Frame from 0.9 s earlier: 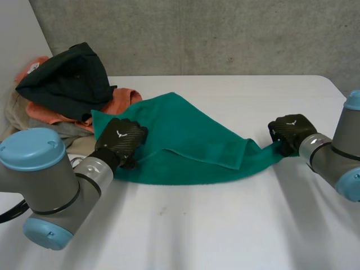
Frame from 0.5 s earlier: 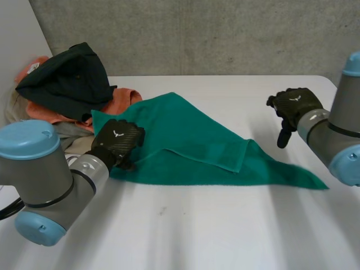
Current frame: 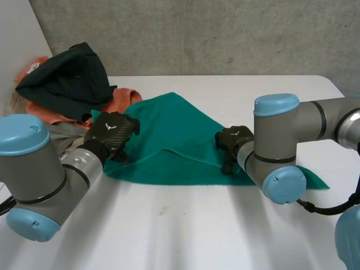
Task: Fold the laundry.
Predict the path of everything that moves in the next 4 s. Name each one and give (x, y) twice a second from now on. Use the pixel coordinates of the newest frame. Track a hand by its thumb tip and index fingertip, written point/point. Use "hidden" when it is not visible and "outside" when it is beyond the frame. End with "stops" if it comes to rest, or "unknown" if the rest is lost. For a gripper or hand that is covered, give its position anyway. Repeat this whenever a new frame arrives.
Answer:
green towel: (188, 146) (205, 128) (213, 119) (221, 109) (224, 104) (207, 117) (190, 129) (222, 39) (213, 108)
left hand: (129, 161)/(137, 133) (116, 158)/(130, 112) (124, 173)/(139, 130) (132, 189)/(147, 148) (131, 190)/(147, 154) (100, 138)/(111, 112) (68, 86)/(76, 70) outside (116, 121)/(127, 104)
right hand: (226, 172)/(218, 147) (232, 82)/(223, 64) outside outside outside outside (348, 78)/(338, 64) outside (323, 109)/(316, 97)

